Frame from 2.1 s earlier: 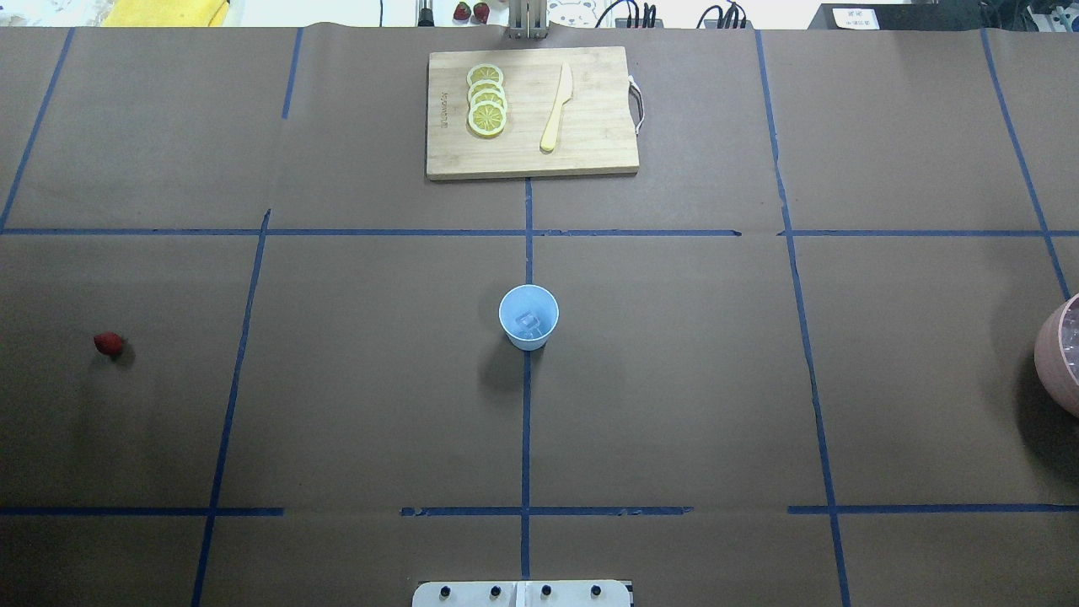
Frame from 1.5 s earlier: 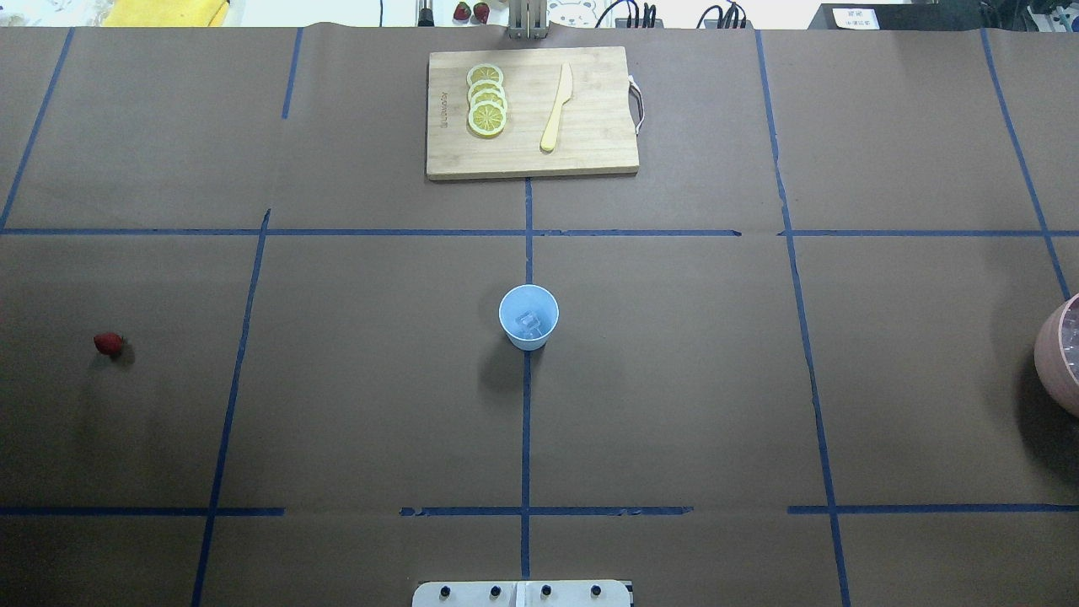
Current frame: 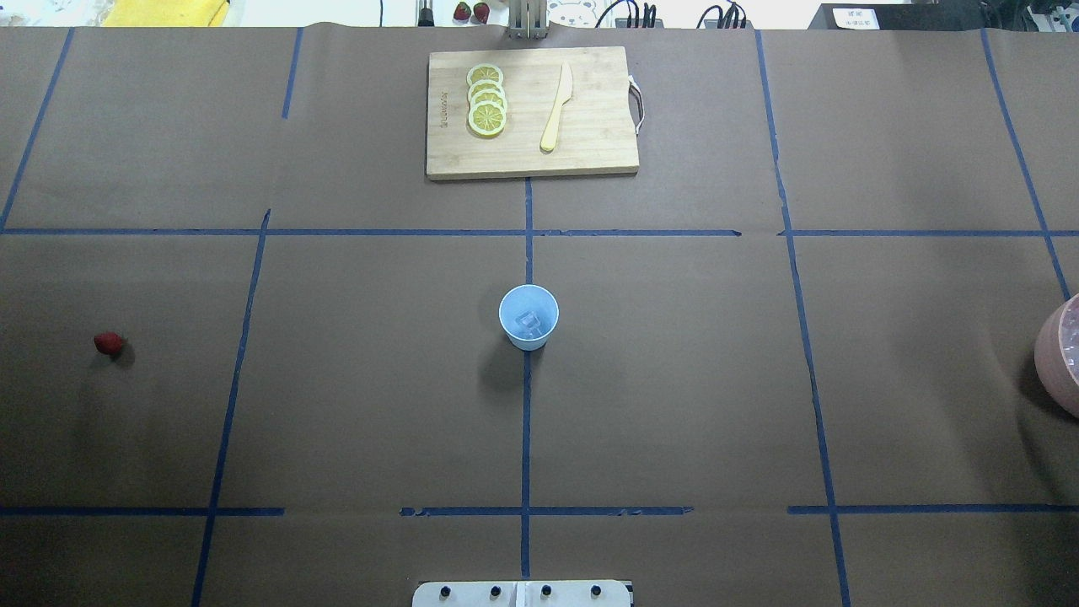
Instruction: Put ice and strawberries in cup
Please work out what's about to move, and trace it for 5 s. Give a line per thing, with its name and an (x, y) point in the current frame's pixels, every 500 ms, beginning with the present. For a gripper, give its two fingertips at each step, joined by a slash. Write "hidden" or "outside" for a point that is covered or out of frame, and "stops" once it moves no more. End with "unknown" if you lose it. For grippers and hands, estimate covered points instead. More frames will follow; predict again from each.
clear ice cube: hidden hidden hidden hidden (545, 298) (531, 311) (528, 321) stops
robot's left gripper: outside outside outside outside outside outside outside outside outside/(2, 261) (23, 307)/(90, 303) (74, 334)/(138, 329)
robot's right gripper: outside (1036, 223)/(1052, 214) (786, 225)/(804, 220) (601, 270)/(620, 266) (537, 300)/(555, 296) (521, 311)/(539, 307) (514, 311)/(538, 307) (495, 308)/(561, 296) (601, 233)/(675, 222) (789, 174)/(861, 154) (916, 169)/(984, 143)

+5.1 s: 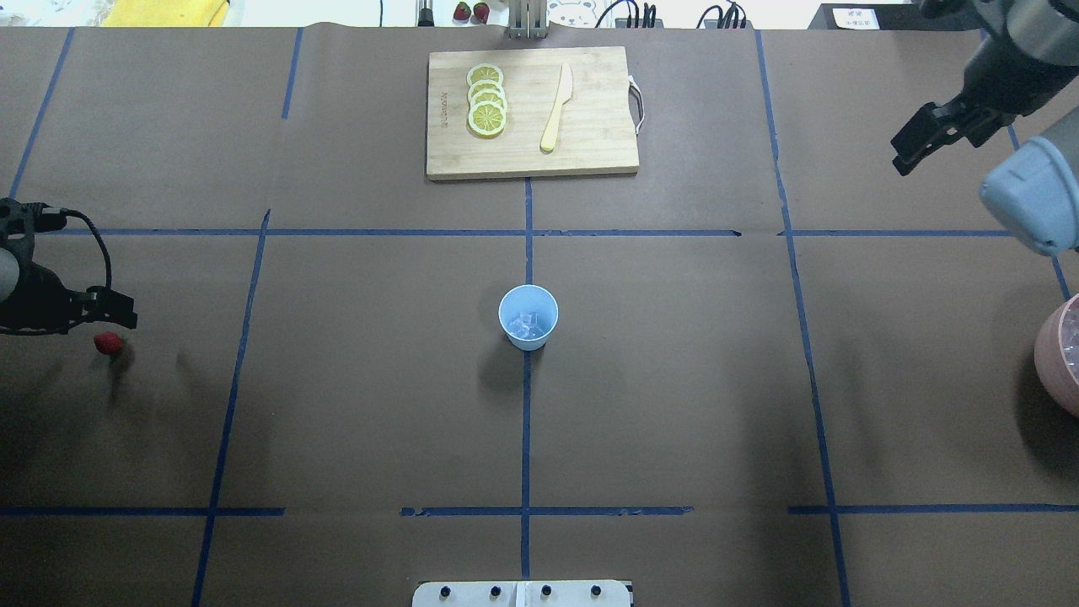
red strawberry: (110, 344) (110, 344) (110, 344) hidden (123, 332) (227, 283) (328, 279) (424, 290) (518, 302) (527, 315) (538, 323)
robot's left gripper: (79, 337)/(143, 333) (82, 344)/(145, 339) (87, 347)/(137, 343) (104, 347)/(125, 345) (119, 333)/(142, 331) (220, 280)/(244, 277) (345, 285)/(368, 279) (448, 304)/(471, 299) (509, 310)/(531, 305) (516, 313)/(538, 308) (501, 310)/(555, 299)
robot's right gripper: (931, 169)/(998, 143) (957, 171)/(1024, 145) (959, 172)/(1027, 146) (960, 172)/(1027, 146) (984, 168)/(1053, 144) outside outside outside outside stops

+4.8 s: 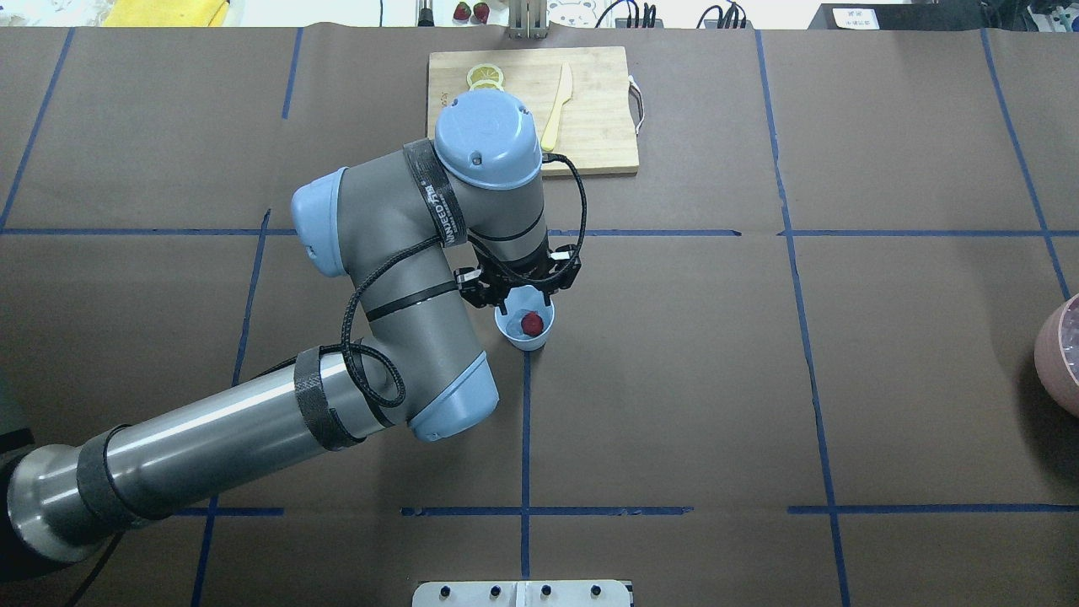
robot's left gripper: (510, 312)/(546, 305) (488, 308)/(555, 296) (398, 282)/(467, 282) (240, 231)/(315, 244) (24, 177)/(100, 193) outside outside outside outside stops

